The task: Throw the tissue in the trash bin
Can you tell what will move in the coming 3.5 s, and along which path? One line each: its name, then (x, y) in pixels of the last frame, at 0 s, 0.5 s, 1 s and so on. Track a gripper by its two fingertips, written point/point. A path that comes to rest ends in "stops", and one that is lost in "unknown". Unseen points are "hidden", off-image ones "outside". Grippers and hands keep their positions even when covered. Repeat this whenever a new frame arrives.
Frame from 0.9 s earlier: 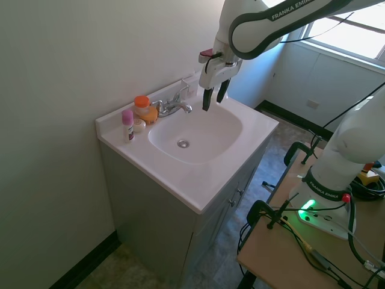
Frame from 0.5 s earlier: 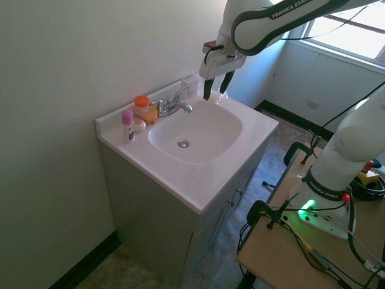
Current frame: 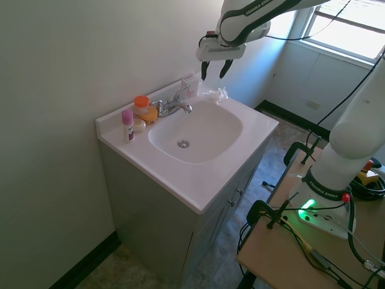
crumpled white tissue: (217, 95) (217, 95) (217, 95) (216, 95) (216, 93) (238, 75) (241, 84) (243, 94)
gripper: (221, 76)/(205, 77) (225, 89)/(209, 90) (223, 95)/(208, 95) (221, 96)/(209, 96) (216, 94)/(212, 94) (234, 74)/(234, 74) (242, 91)/(242, 91) (239, 95)/(238, 95)

